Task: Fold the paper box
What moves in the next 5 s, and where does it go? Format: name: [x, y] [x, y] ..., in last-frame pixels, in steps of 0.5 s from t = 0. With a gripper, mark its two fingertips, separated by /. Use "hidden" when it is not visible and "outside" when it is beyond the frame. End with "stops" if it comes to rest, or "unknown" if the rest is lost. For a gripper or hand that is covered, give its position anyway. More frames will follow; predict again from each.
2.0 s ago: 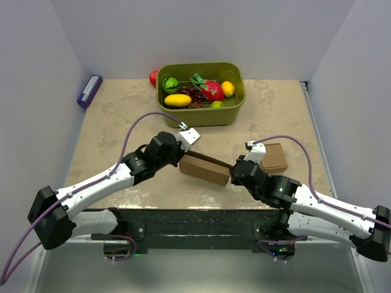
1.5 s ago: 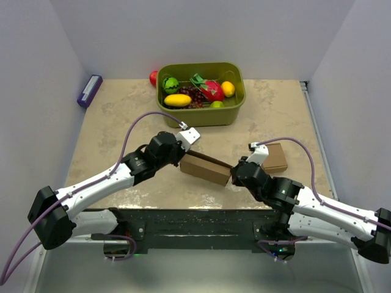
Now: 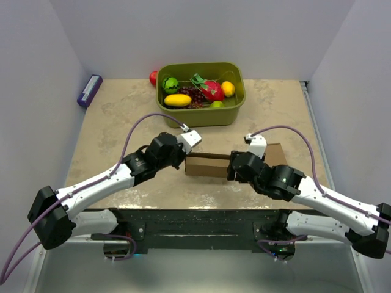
brown cardboard box: [210, 165] [210, 165] [211, 165] [211, 164] [210, 165] [213, 164] [212, 165] [212, 162] [214, 152] [214, 149] [210, 152]
robot's left gripper: [186, 153]/[186, 153] [186, 154]/[186, 154] [185, 154]/[185, 154] [185, 153]/[185, 153] [185, 152]/[185, 152] [188, 153]/[188, 153] [188, 153]/[188, 153] [185, 149]/[189, 156] [175, 142]/[183, 151] [182, 123]/[191, 133] [185, 121]/[193, 129]
robot's right gripper: [229, 168]/[245, 168] [232, 158]/[243, 158] [233, 154]/[240, 154] [236, 154]/[236, 154] [235, 158]/[237, 157] [231, 156]/[245, 153] [235, 155]/[239, 153] [238, 153]/[238, 153] [238, 153]/[238, 153] [236, 154]/[236, 154] [233, 154]/[233, 154]

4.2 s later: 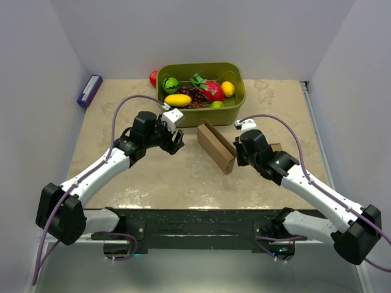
brown cardboard box: [216, 146] [211, 151] [210, 153] [209, 152] [209, 152] [209, 151] [210, 153] [210, 157] [209, 161] [209, 165] [210, 169]
robot's left gripper: [173, 134]/[184, 144] [185, 122]/[192, 131] [186, 120]/[193, 129] [190, 125]/[193, 129] [192, 126]/[193, 127] [193, 125]/[193, 125] [195, 128]/[195, 128] [190, 136]/[190, 136] [188, 142]/[188, 142] [187, 149]/[187, 149] [186, 153]/[186, 153]

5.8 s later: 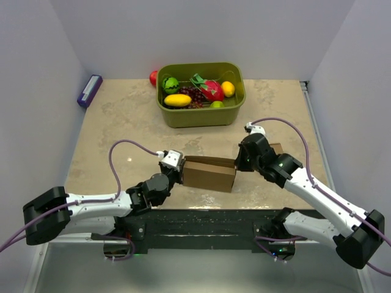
brown cardboard box: [210, 174] [210, 174] [210, 175] [209, 176] [209, 177] [208, 179] [209, 186] [211, 191] [211, 189] [210, 184] [208, 179]
robot's left gripper: [185, 160]/[185, 160] [185, 161]/[185, 161] [185, 162]/[185, 162] [186, 162]/[186, 162] [185, 162]/[185, 162] [185, 163]/[185, 163] [185, 167]/[185, 167] [189, 170]/[189, 170] [191, 170]/[191, 170] [189, 167]/[191, 168] [177, 146]/[186, 153]
robot's right gripper: [235, 162]/[235, 162] [235, 164]/[235, 164] [235, 165]/[235, 165] [234, 169]/[234, 169] [233, 172]/[233, 172] [234, 178]/[234, 178] [224, 183]/[241, 181] [212, 182]/[230, 171] [206, 199]/[220, 185] [209, 193]/[214, 188] [208, 181]/[213, 176]

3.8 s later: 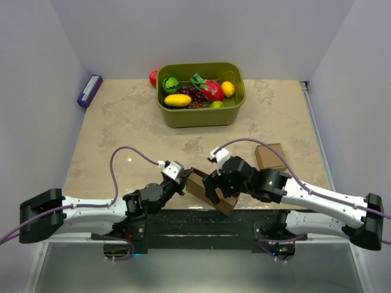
brown cardboard box: [212, 191] [210, 186] [209, 181] [207, 179] [206, 179] [206, 179] [207, 181] [208, 183] [208, 185] [209, 185] [211, 184]
robot's left gripper: [191, 170]/[191, 170] [191, 169]/[191, 169] [181, 155]/[189, 161] [182, 150]/[188, 158] [186, 153]/[189, 158] [187, 156]/[187, 156] [187, 160]/[187, 160] [187, 161]/[187, 161] [185, 164]/[185, 164] [185, 165]/[185, 165] [190, 164]/[190, 164]
robot's right gripper: [206, 194]/[222, 180] [210, 194]/[215, 189] [208, 182]/[213, 178] [206, 182]/[211, 177] [206, 182]/[210, 177] [206, 182]/[211, 177] [207, 184]/[211, 179] [208, 185]/[212, 179] [208, 185]/[212, 180] [207, 185]/[213, 178] [215, 177]/[231, 169]

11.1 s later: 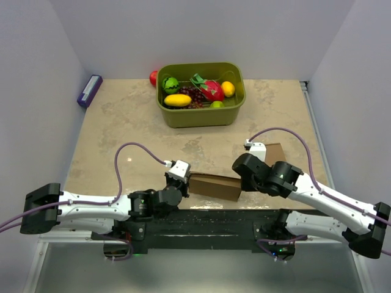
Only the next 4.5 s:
brown cardboard box: [215, 187] [215, 186] [215, 186] [215, 187] [215, 190] [216, 193] [216, 194] stops
robot's left gripper: [190, 174]/[190, 174] [191, 174]/[191, 174] [191, 174]/[191, 174] [190, 174]/[190, 174] [191, 176]/[191, 176] [193, 176]/[193, 176] [195, 176]/[195, 176] [196, 177]/[196, 177] [188, 180]/[194, 185] [185, 164]/[198, 169]
robot's right gripper: [244, 183]/[244, 183] [244, 182]/[244, 182] [244, 182]/[244, 182] [232, 185]/[249, 183] [212, 183]/[230, 172] [205, 196]/[223, 180] [209, 193]/[227, 182] [213, 190]/[229, 183] [215, 189]/[231, 182] [217, 189]/[233, 182]

